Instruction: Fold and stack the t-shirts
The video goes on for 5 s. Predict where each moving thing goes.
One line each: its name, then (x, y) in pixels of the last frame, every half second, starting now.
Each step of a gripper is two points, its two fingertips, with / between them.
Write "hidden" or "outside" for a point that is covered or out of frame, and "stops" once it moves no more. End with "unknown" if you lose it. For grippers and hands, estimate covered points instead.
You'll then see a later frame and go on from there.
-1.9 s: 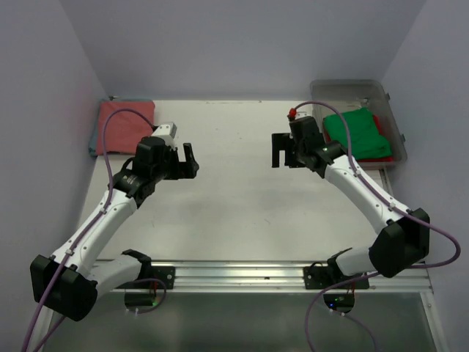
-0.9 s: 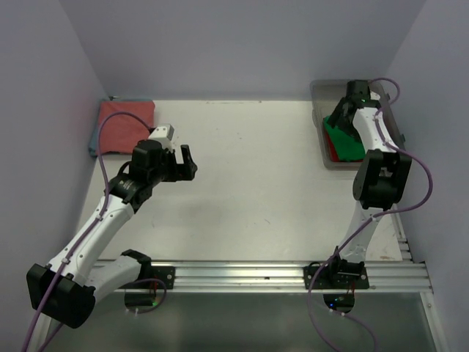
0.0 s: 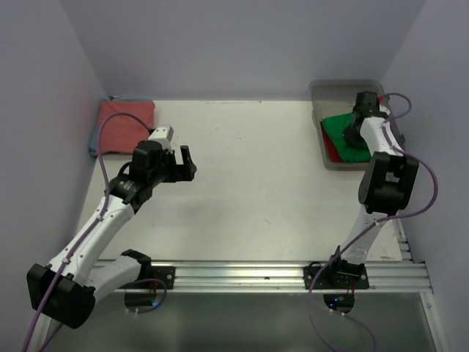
green t-shirt: (353, 136) (332, 137) (278, 161) (242, 190) (249, 188) (248, 190) (248, 191) (247, 192) (225, 164) (202, 162) (196, 161)
robot's left gripper: (171, 168)/(195, 168) (169, 167)/(194, 166) (158, 162)/(184, 160) (152, 163)/(179, 159) (172, 192)/(196, 188) (192, 202)/(212, 195) (197, 205)/(215, 197) (207, 199)/(207, 199) (202, 139)/(202, 139) (186, 111)/(186, 111) (184, 108)/(184, 108)
robot's right gripper: (350, 142)/(350, 143) (356, 112)/(356, 112) (278, 135)/(278, 135) (254, 169)/(254, 169) (274, 168)/(274, 168) (271, 173)/(271, 173) (271, 176)/(272, 176) (263, 175)/(281, 178) (266, 168)/(285, 172) (265, 160)/(284, 164) (225, 139)/(240, 140)

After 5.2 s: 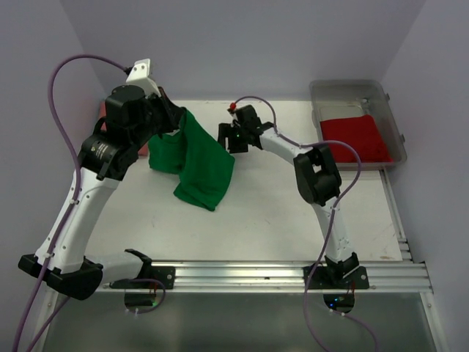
green t-shirt: (194, 160) (193, 176) (195, 186) (207, 184) (218, 184) (219, 181) (220, 170) (220, 151) (223, 152) stops
robot's left gripper: (182, 110)/(182, 110) (179, 111)/(179, 111) (172, 116)/(172, 116) (163, 141)/(163, 141) (161, 160)/(161, 160) (134, 138)/(134, 138) (151, 117)/(151, 117) (149, 105)/(149, 105) (166, 113)/(169, 112) (140, 121)/(164, 110) (152, 184)/(174, 174)
robot's right gripper: (216, 152)/(229, 152) (217, 214)/(226, 212) (221, 228)/(221, 228) (255, 176)/(255, 176) (290, 172)/(290, 172) (313, 159)/(313, 159) (297, 133)/(297, 133) (286, 111)/(286, 111) (282, 116)/(287, 116) (281, 126)/(307, 126) (280, 175)/(305, 174)

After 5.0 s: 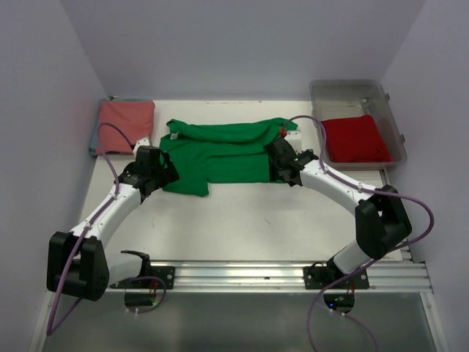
green t-shirt: (224, 155) (224, 155) (224, 155) (224, 154) (220, 156) (219, 157) (221, 157) (221, 167) (219, 199) (231, 146) (227, 135)
robot's left gripper: (152, 185)/(175, 175) (159, 195)/(178, 186) (175, 187)/(175, 187) (168, 160)/(168, 160) (167, 156)/(167, 156) (168, 157)/(168, 157) (160, 152)/(160, 152) (110, 140)/(110, 140) (93, 91)/(93, 91) (185, 60)/(185, 60) (150, 109)/(150, 109)
robot's right gripper: (280, 174)/(305, 174) (279, 174)/(304, 174) (285, 179)/(305, 180) (295, 180)/(315, 185) (289, 177)/(303, 180) (293, 177)/(293, 177) (307, 164)/(307, 164) (344, 151)/(344, 151) (363, 111)/(363, 111) (285, 84)/(285, 84) (310, 107)/(310, 107)

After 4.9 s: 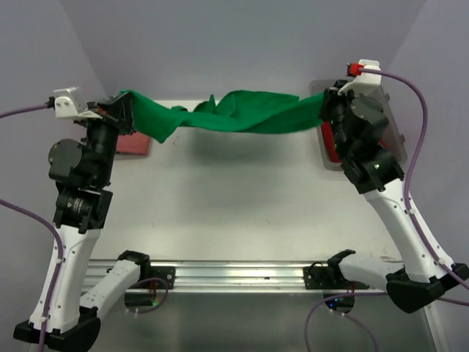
green t-shirt: (226, 115) (229, 192) (230, 200) (231, 207) (231, 208) (229, 208) (229, 208) (229, 205) (232, 199) (237, 193) (245, 187)
robot's left gripper: (134, 93)/(134, 93) (176, 190)/(176, 190) (175, 207)/(175, 207) (157, 218)/(178, 213) (165, 195)/(171, 193) (186, 179)/(186, 179) (196, 158)/(196, 158) (206, 152)/(206, 152) (184, 148)/(184, 148) (174, 138)/(174, 138) (181, 138)/(181, 138)
robot's right gripper: (323, 90)/(323, 90) (295, 173)/(295, 173) (293, 204)/(293, 204) (292, 215)/(318, 211) (292, 194)/(292, 194) (270, 174)/(270, 174) (271, 168)/(271, 168) (273, 163)/(273, 163) (293, 156)/(293, 156) (294, 145)/(294, 145) (297, 136)/(297, 136)

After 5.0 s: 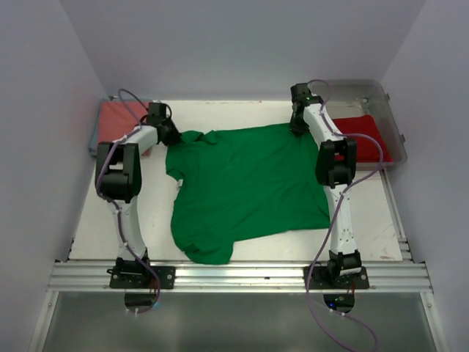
green t-shirt: (245, 186) (246, 186) (246, 186) (242, 182) (236, 178) (231, 175) (231, 175) (231, 175) (230, 175) (228, 176) (225, 177)
robot's left gripper: (181, 139)/(181, 139) (187, 136)/(187, 136) (186, 150)/(186, 150) (178, 128)/(178, 128) (166, 119)/(166, 119) (170, 89)/(170, 89) (182, 166)/(182, 166) (192, 163)/(192, 163) (187, 160)/(187, 160) (179, 161)/(179, 161) (177, 161)/(177, 161)
robot's right gripper: (297, 136)/(297, 136) (296, 134)/(296, 134) (295, 134)/(295, 134) (295, 134)/(295, 134) (295, 134)/(295, 134) (273, 120)/(273, 120) (280, 150)/(280, 150) (289, 157)/(289, 157) (292, 154)/(292, 154) (292, 156)/(292, 156) (315, 164)/(315, 164)

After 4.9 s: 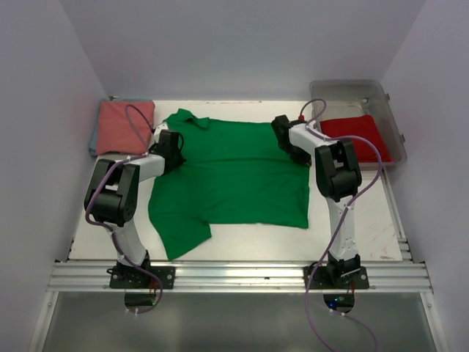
robot's left gripper: (177, 161)/(177, 161) (176, 161)/(176, 161) (176, 161)/(176, 161) (176, 161)/(176, 161) (176, 161)/(176, 161) (176, 161)/(176, 161) (178, 165)/(178, 165) (174, 181)/(187, 176) (173, 235)/(190, 229) (168, 247)/(188, 244) (169, 257)/(189, 258)
robot's right gripper: (311, 164)/(311, 164) (315, 161)/(315, 161) (295, 187)/(295, 187) (317, 189)/(317, 189) (289, 179)/(289, 179) (313, 199)/(313, 199) (305, 188)/(305, 188) (291, 212)/(302, 214) (285, 214)/(303, 217) (281, 220)/(298, 222) (283, 218)/(300, 220)

